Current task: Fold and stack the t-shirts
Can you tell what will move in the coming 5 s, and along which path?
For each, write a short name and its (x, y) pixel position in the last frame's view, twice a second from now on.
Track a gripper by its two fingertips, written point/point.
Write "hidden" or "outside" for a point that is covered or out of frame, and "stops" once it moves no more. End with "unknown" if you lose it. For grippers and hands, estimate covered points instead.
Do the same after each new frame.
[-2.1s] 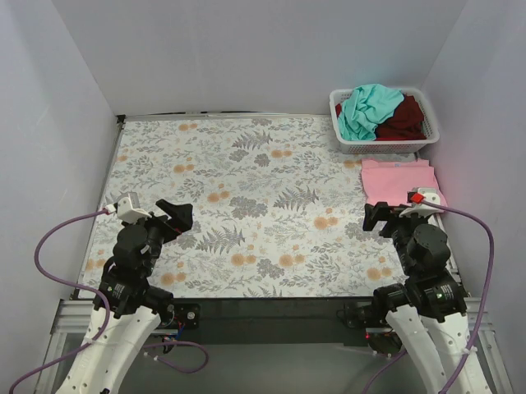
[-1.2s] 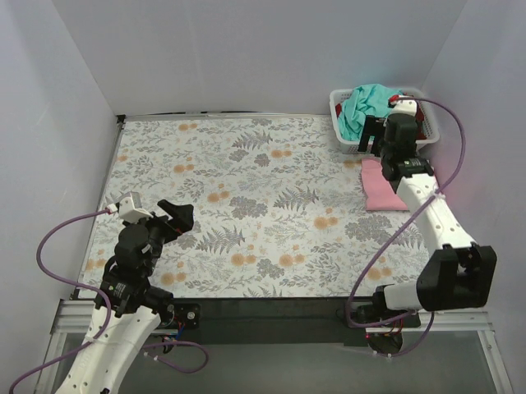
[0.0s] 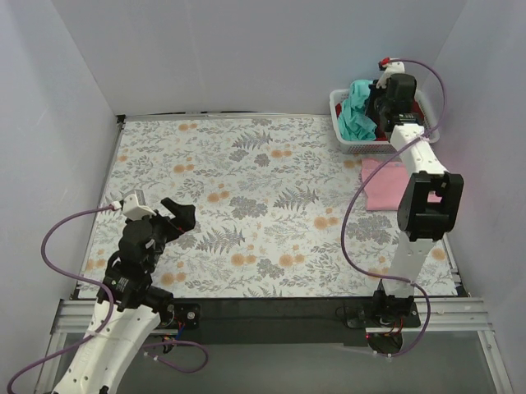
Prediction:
teal t-shirt: (362, 110) (299, 136) (276, 213) (275, 215) (275, 215) (275, 215) (275, 215) (275, 214) (266, 212) (257, 210) (251, 199)
robot's left gripper: (168, 216)/(193, 205) (167, 216)/(192, 204) (170, 217)/(195, 205) (204, 233)/(224, 224) (231, 228)/(247, 221) (235, 214)/(247, 208) (240, 211)/(248, 207) (236, 188)/(237, 187) (205, 176)/(206, 175) (201, 179)/(203, 179) (193, 174)/(195, 173)
robot's right gripper: (366, 102)/(366, 102) (304, 78)/(304, 78) (335, 185)/(348, 182) (319, 220)/(331, 216) (307, 237)/(318, 233) (308, 240)/(319, 235) (308, 239)/(319, 235) (318, 236)/(330, 231) (334, 220)/(347, 217) (333, 213)/(348, 211) (334, 205)/(334, 205)

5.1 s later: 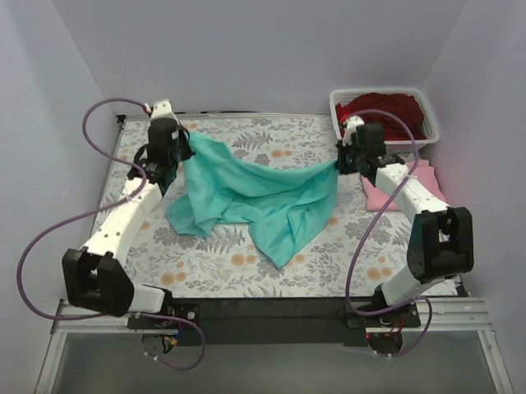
teal t-shirt: (251, 197) (246, 134) (240, 162) (247, 184) (247, 184) (247, 184) (248, 186) (248, 187) (248, 199) (248, 211) (249, 212)
robot's left gripper: (185, 144)/(187, 143) (140, 66)/(142, 65) (158, 200)/(161, 198) (173, 226)/(181, 220) (195, 216)/(205, 209) (194, 245)/(204, 238) (202, 246)/(211, 238) (197, 219)/(207, 213) (202, 253)/(211, 246) (205, 242)/(214, 234) (195, 248)/(205, 241)
robot's right gripper: (337, 166)/(337, 166) (372, 99)/(372, 99) (350, 206)/(354, 205) (335, 218)/(343, 216) (319, 228)/(328, 227) (323, 235)/(332, 234) (329, 237)/(339, 237) (315, 223)/(325, 222) (322, 241)/(333, 240) (320, 238)/(332, 238) (325, 245)/(337, 245)

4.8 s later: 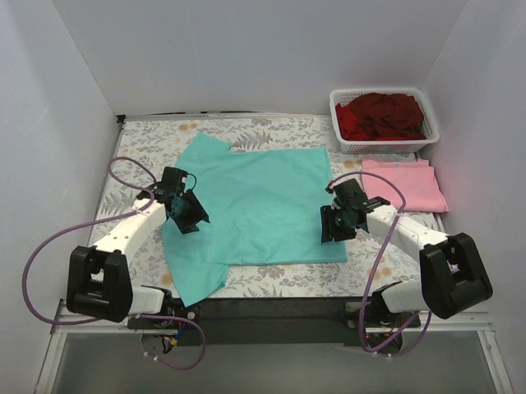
teal t-shirt: (248, 211) (250, 214) (251, 216) (251, 216) (251, 216) (250, 200) (250, 195) stops
robot's left gripper: (199, 229)/(208, 222) (194, 255)/(204, 247) (192, 219)/(202, 212) (188, 188)/(197, 183) (190, 180)/(199, 175) (189, 166)/(197, 161) (189, 165)/(198, 159) (171, 215)/(180, 208) (169, 242)/(177, 234) (165, 247)/(174, 240) (170, 241)/(172, 240)
robot's right gripper: (322, 240)/(334, 239) (326, 247)/(338, 247) (331, 224)/(344, 223) (319, 193)/(330, 192) (319, 189)/(329, 188) (319, 167)/(328, 167) (317, 159)/(327, 159) (320, 212)/(330, 210) (325, 223)/(335, 221) (327, 229)/(337, 227) (335, 231)/(350, 230)

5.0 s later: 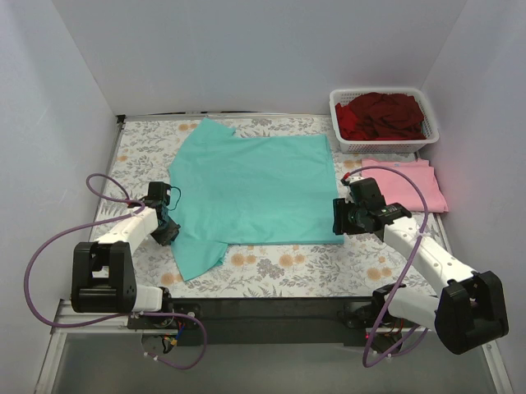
teal t-shirt: (250, 194) (250, 194) (250, 194) (250, 194) (250, 194) (251, 194) (251, 195) (253, 192) (254, 188) (254, 181) (253, 178)
robot's left gripper: (169, 242)/(172, 240) (171, 241)/(172, 240) (171, 241)/(172, 240) (171, 241)/(172, 240) (171, 241)/(172, 240) (171, 241)/(172, 240) (172, 240)/(173, 239) (173, 240)/(174, 239) (173, 224)/(175, 222) (174, 212)/(176, 211) (175, 201)/(176, 200)
robot's right gripper: (334, 229)/(348, 228) (337, 245)/(350, 247) (338, 236)/(349, 239) (339, 240)/(347, 241) (339, 241)/(346, 242) (340, 242)/(348, 243) (340, 243)/(347, 245) (344, 245)/(344, 245) (350, 227)/(350, 227) (345, 205)/(345, 205) (344, 188)/(344, 188)

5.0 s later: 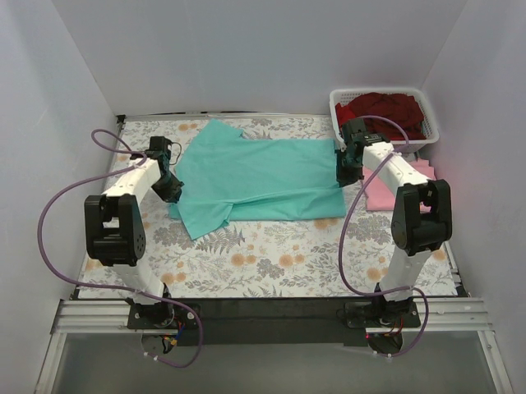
robot's left gripper: (175, 202)/(176, 201) (175, 194)/(177, 193) (178, 195)/(179, 194) (175, 195)/(176, 194) (171, 191)/(181, 183) (178, 207)/(191, 197) (187, 226)/(196, 220) (193, 221)/(195, 220) (200, 172)/(202, 171) (202, 169)/(203, 168) (198, 161)/(203, 157)
robot's right gripper: (342, 185)/(342, 185) (344, 188)/(344, 188) (343, 185)/(343, 185) (341, 188)/(341, 188) (339, 185)/(347, 187) (338, 199)/(354, 202) (339, 216)/(354, 218) (337, 220)/(352, 221) (335, 221)/(349, 222) (333, 220)/(347, 222) (331, 213)/(344, 215)

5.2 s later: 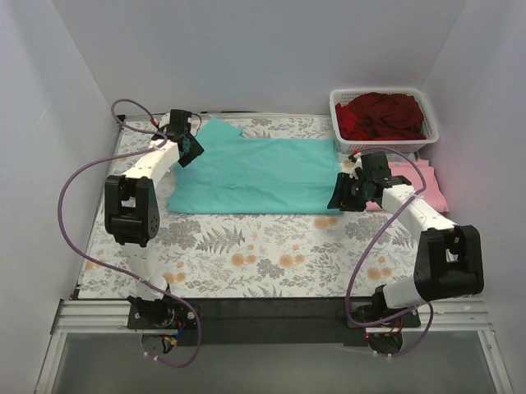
teal t-shirt: (255, 172) (255, 173) (257, 180) (262, 200) (263, 200) (263, 200) (263, 200) (263, 200) (263, 201) (264, 206) (265, 210)
robot's left gripper: (190, 161)/(198, 155) (180, 193)/(186, 188) (180, 218)/(184, 215) (179, 236)/(184, 231) (195, 208)/(199, 204) (194, 207)/(197, 203) (192, 189)/(198, 183) (189, 218)/(196, 212) (186, 242)/(192, 236) (180, 247)/(188, 240) (188, 208)/(195, 202)
robot's right gripper: (329, 206)/(340, 208) (325, 201)/(333, 204) (332, 217)/(340, 220) (340, 232)/(349, 236) (333, 218)/(341, 221) (338, 216)/(345, 220) (338, 216)/(344, 220) (331, 221)/(339, 222) (336, 233)/(347, 235) (343, 247)/(357, 249) (336, 210)/(348, 212)

